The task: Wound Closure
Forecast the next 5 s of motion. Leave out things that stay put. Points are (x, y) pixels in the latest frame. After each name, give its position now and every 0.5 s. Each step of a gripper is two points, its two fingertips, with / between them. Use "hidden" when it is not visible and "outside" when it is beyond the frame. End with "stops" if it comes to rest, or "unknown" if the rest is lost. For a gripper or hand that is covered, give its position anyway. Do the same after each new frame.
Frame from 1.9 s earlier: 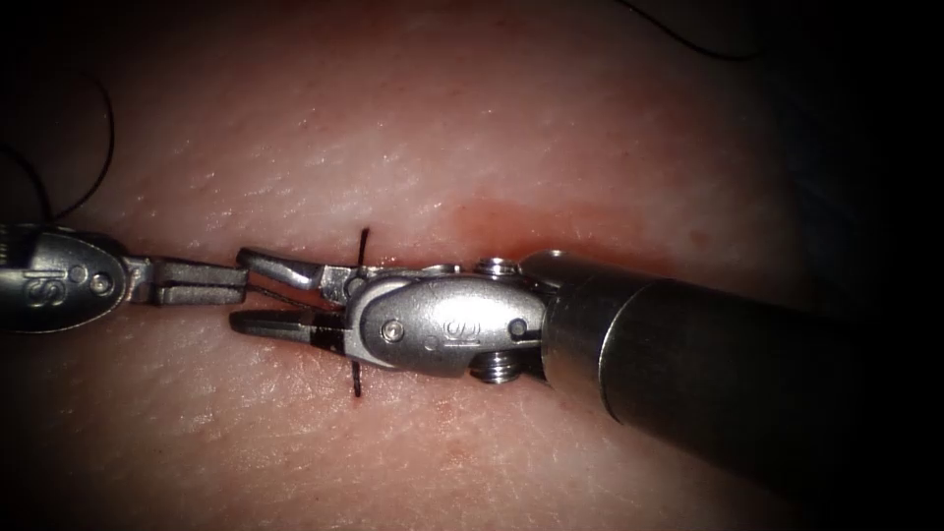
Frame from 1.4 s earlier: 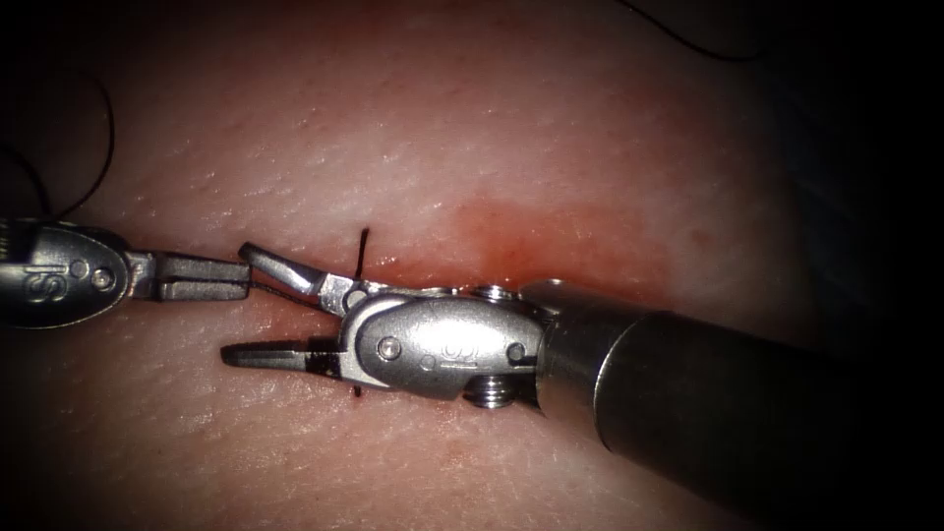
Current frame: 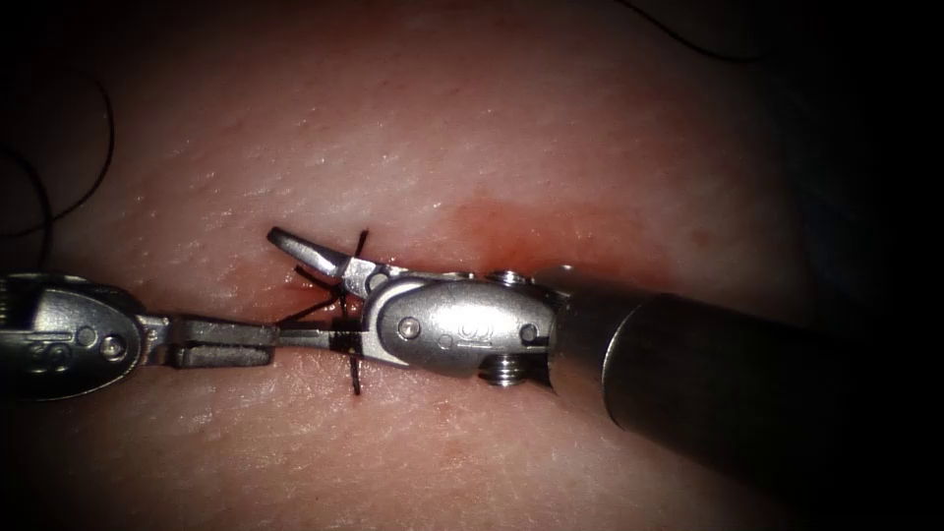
black suture thread piece: (282, 323) (293, 330) (297, 336) (299, 342) (299, 343) (287, 338) (263, 333) (287, 332) (456, 378) (649, 448) (687, 462)
left gripper: (277, 335)/(270, 357) (292, 345)/(286, 368) (298, 353)/(291, 375) (301, 358)/(293, 381) (300, 357)/(293, 380) (286, 355)/(281, 379) (259, 351)/(254, 374) (282, 353)/(276, 375) (456, 402)/(451, 425) (657, 484)/(651, 503) (686, 509)/(681, 529)
right gripper: (270, 233)/(255, 336) (248, 239)/(231, 341) (236, 237)/(218, 337) (224, 253)/(210, 323) (231, 258)/(220, 321) (261, 232)/(243, 331) (314, 237)/(293, 339) (451, 209)/(425, 315) (639, 140)/(607, 248) (700, 116)/(666, 220) (691, 121)/(657, 224)

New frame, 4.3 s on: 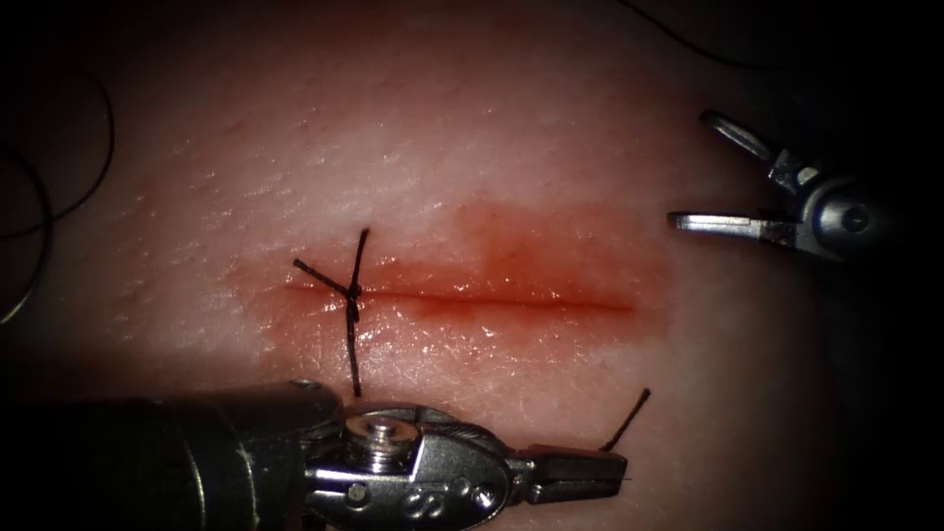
black suture thread piece: (615, 438) (701, 462) (667, 462) (634, 463) (589, 442) (528, 404) (491, 375) (485, 370) (485, 370) (485, 370) (496, 395)
left gripper: (625, 463)/(618, 485) (705, 515)/(701, 529) (657, 501)/(651, 529) (609, 488)/(602, 529) (539, 442)/(526, 529) (474, 417)/(460, 529) (426, 396)/(412, 529) (428, 372)/(416, 529) (429, 332)/(432, 497) (456, 330)/(475, 468) (484, 368)/(502, 448)
right gripper: (702, 115)/(668, 220) (698, 118)/(664, 221) (680, 126)/(647, 229) (662, 134)/(630, 236) (656, 137)/(622, 237) (650, 148)/(616, 250) (647, 154)/(614, 256) (645, 156)/(612, 258) (642, 158)/(608, 261) (643, 164)/(609, 267) (643, 168)/(609, 270)

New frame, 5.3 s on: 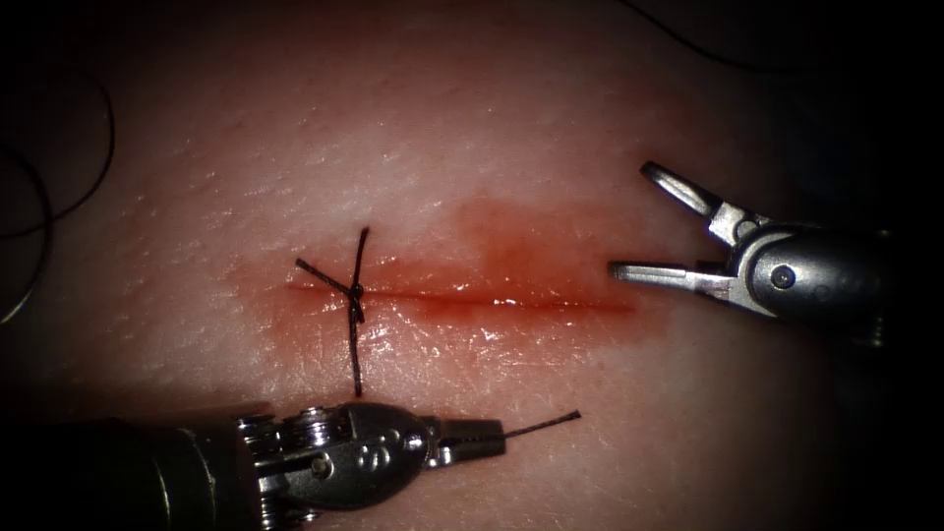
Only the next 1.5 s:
black suture thread piece: (513, 432) hidden (565, 518) (538, 516)
left gripper: (501, 428)/(504, 445) outside (562, 450)/(574, 529) (457, 417)/(451, 529)

